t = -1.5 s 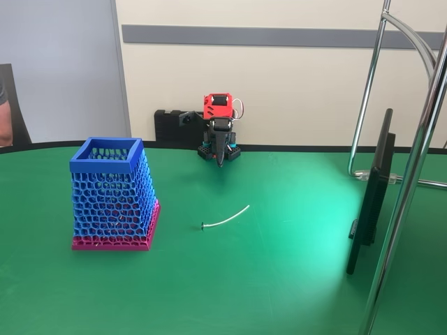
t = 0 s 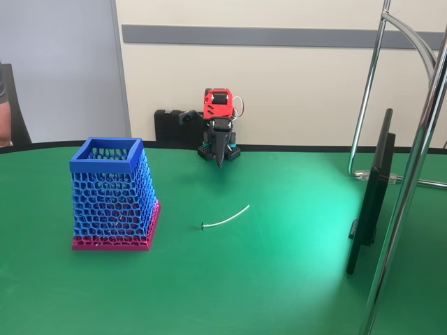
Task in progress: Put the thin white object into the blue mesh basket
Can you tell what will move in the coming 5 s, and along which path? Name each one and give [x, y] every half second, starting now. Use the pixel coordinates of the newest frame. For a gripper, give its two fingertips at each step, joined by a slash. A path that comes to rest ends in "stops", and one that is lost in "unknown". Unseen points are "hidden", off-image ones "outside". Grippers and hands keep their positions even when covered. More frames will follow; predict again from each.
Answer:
gripper: [220, 168]/[220, 168] [217, 162]/[217, 162] [210, 170]/[210, 170] [206, 183]/[206, 184] [204, 203]/[208, 206] [209, 211]/[213, 214] [208, 219]/[212, 223] [208, 224]/[212, 228] stops

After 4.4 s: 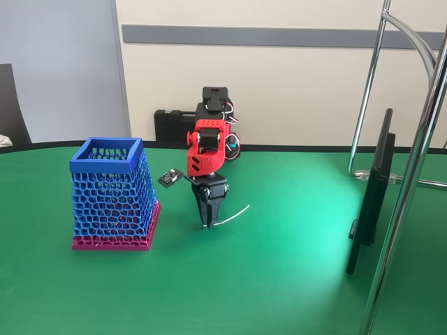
thin white wick with metal tab: [226, 219] [226, 219] [226, 219] [220, 215] [214, 214] [204, 206] [182, 170] [140, 103] [108, 95] [118, 128] [125, 148]
gripper: [205, 226]/[209, 230] [205, 226]/[209, 230] [204, 225]/[207, 228] [204, 225]/[205, 226] [200, 224]/[201, 225] [191, 214]/[192, 214] [169, 167]/[170, 167] [129, 76]/[129, 76] [93, 66]/[94, 66] [89, 118]/[92, 117] [120, 129]/[131, 127]

